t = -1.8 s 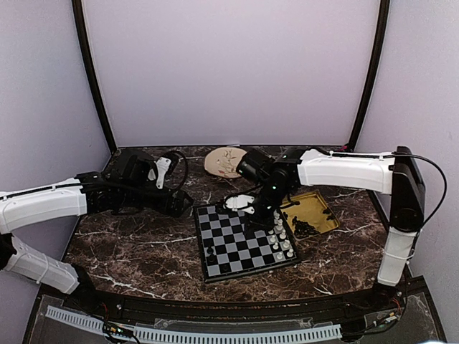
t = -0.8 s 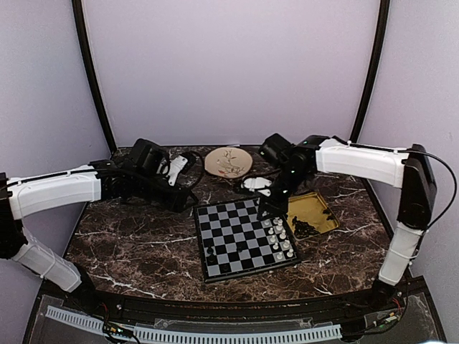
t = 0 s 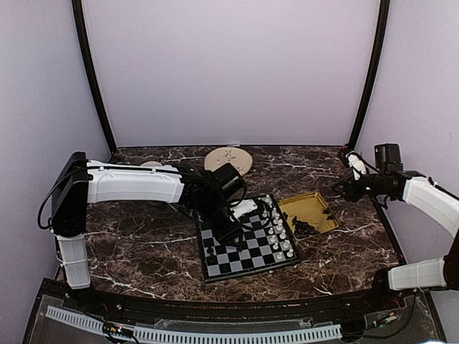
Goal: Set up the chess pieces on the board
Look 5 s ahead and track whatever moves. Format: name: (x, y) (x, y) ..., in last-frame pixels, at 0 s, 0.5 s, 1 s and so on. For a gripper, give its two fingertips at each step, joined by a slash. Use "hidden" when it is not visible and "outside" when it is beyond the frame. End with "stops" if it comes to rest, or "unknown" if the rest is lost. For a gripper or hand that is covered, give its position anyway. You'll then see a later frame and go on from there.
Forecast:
black chess piece: (240, 248) (240, 248) (240, 247) (232, 239) (212, 219) (203, 210) stops
robot's left gripper: (234, 235)/(240, 245) (237, 239)/(243, 248) (239, 243)/(242, 247) (235, 240)/(237, 242) (214, 221)/(216, 222) (202, 210)/(204, 211) (203, 209)/(205, 209) (202, 207)/(204, 208) (199, 206)/(206, 210) (202, 183)/(209, 186) (223, 196)/(229, 201)
robot's right gripper: (333, 188)/(341, 182) (331, 191)/(338, 185) (330, 191)/(338, 185) (329, 193)/(337, 187) (329, 194)/(336, 189) (329, 194)/(336, 189) (329, 195)/(335, 190) (328, 196)/(335, 191) (328, 196)/(335, 191) (327, 182)/(334, 176) (304, 211)/(308, 204)

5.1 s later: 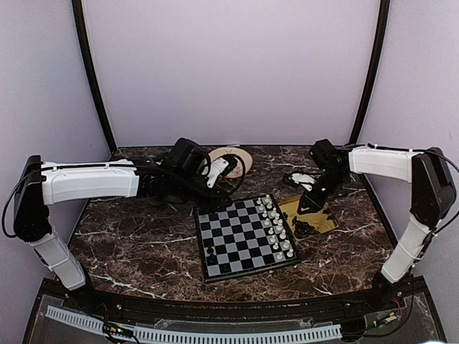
black pawn: (295, 219) (295, 219) (295, 219) (293, 207) (276, 196) (239, 217) (225, 248) (223, 252) (222, 256) stops
robot's left gripper: (225, 198)/(231, 203) (223, 203)/(229, 208) (223, 203)/(229, 208) (223, 203)/(229, 208) (208, 204)/(214, 209) (173, 181)/(181, 184) (166, 183)/(175, 185) (166, 184)/(174, 186) (165, 186)/(174, 188) (166, 187)/(174, 189) (168, 189)/(176, 191)
robot's right gripper: (299, 213)/(303, 207) (295, 217)/(297, 213) (295, 216)/(295, 214) (296, 205)/(297, 204) (276, 187)/(277, 186) (237, 221)/(237, 220) (224, 250)/(224, 249) (223, 256)/(223, 255) (223, 257)/(223, 256) (222, 257)/(221, 252) (222, 251)/(221, 243)

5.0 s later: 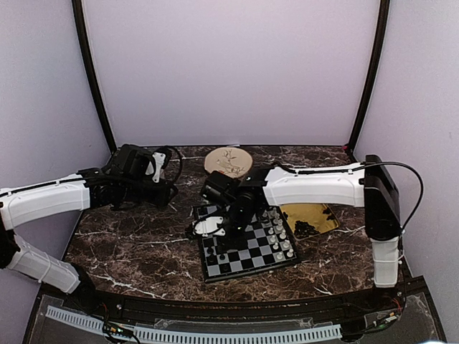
black pawn: (326, 211) (326, 211) (326, 211) hidden hidden (326, 211) (326, 211) (325, 211) (300, 203) (255, 200) (238, 219)
robot's left gripper: (168, 189)/(176, 191) (190, 198)/(196, 200) (216, 199)/(223, 203) (219, 202)/(225, 206) (219, 203)/(226, 207) (214, 210)/(221, 214) (214, 210)/(220, 214) (213, 210)/(220, 214) (214, 209)/(220, 213) (206, 198)/(214, 202) (197, 192)/(205, 195)
robot's right gripper: (222, 251)/(221, 243) (285, 199)/(287, 194) (311, 213)/(314, 208) (315, 216)/(317, 212) (320, 206)/(322, 201) (324, 211)/(325, 206) (327, 212)/(327, 207) (326, 211)/(326, 209) (306, 199)/(307, 198) (254, 201)/(255, 199) (238, 219)/(239, 216)

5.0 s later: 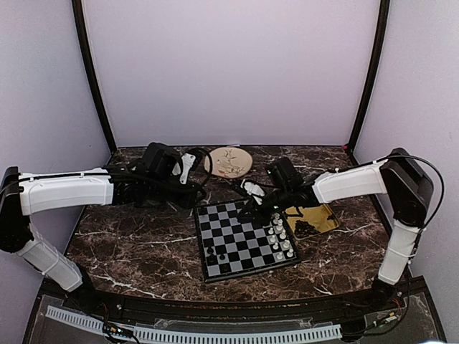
black pawn: (238, 219) (232, 225) (232, 225) (232, 225) (232, 225) (232, 225) (226, 233) (220, 241) (220, 246) stops
robot's left gripper: (197, 192)/(205, 195) (195, 197)/(203, 200) (209, 204)/(217, 208) (226, 217)/(233, 223) (233, 221)/(237, 225) (231, 226)/(233, 227) (220, 229)/(221, 231) (220, 240)/(221, 241) (220, 246)/(220, 247) (219, 246)/(221, 249) (223, 239)/(226, 243)
robot's right gripper: (238, 219)/(239, 216) (236, 221)/(239, 216) (273, 180)/(277, 176) (322, 198)/(327, 196) (319, 197)/(327, 193) (317, 199)/(323, 192) (317, 199)/(323, 192) (317, 199)/(323, 193) (317, 200)/(323, 193) (317, 200)/(323, 193) (318, 190)/(324, 182)

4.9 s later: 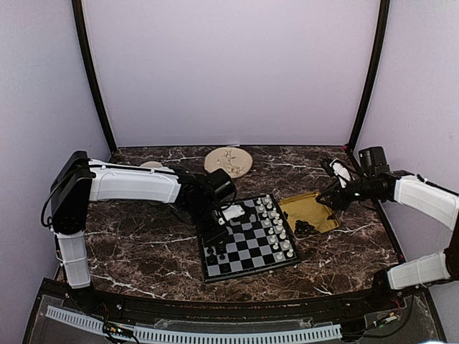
black pawn: (330, 217) (330, 217) (330, 217) (330, 217) (330, 217) (329, 219) (327, 219) (309, 202) (269, 216) (241, 228) (236, 232)
robot's left gripper: (221, 242)/(224, 246) (222, 217)/(226, 222) (215, 205)/(219, 208) (214, 206)/(219, 210) (214, 206)/(219, 209) (214, 206)/(219, 210) (213, 208)/(218, 211) (213, 207)/(218, 210) (208, 199)/(213, 202) (204, 194)/(210, 197) (204, 194)/(210, 197)
robot's right gripper: (317, 199)/(323, 192) (324, 176)/(328, 168) (325, 198)/(325, 190) (326, 215)/(324, 207) (329, 221)/(327, 215) (331, 219)/(330, 214) (330, 217)/(330, 216) (309, 201)/(309, 200) (257, 209)/(257, 208) (237, 228)/(238, 226) (235, 231)/(236, 226)

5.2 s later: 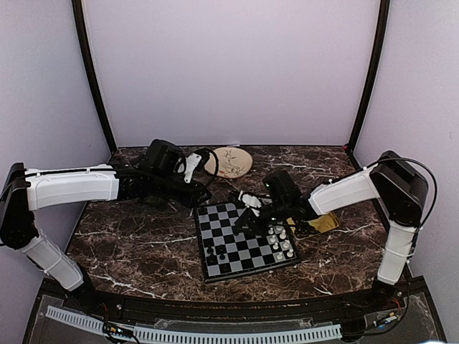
black pawn: (236, 232) (236, 232) (236, 232) (236, 232) (235, 232) (232, 232) (220, 238) stops
robot's left gripper: (205, 193)/(211, 196) (212, 200)/(218, 204) (230, 218)/(234, 224) (232, 225)/(237, 232) (235, 228)/(238, 231) (231, 230)/(232, 231) (220, 235)/(221, 236) (218, 236)/(220, 239) (218, 236)/(220, 238) (220, 236)/(221, 238) (220, 230)/(224, 235)
robot's right gripper: (234, 230)/(236, 225) (267, 189)/(270, 184) (320, 187)/(327, 182) (327, 183)/(334, 179) stops

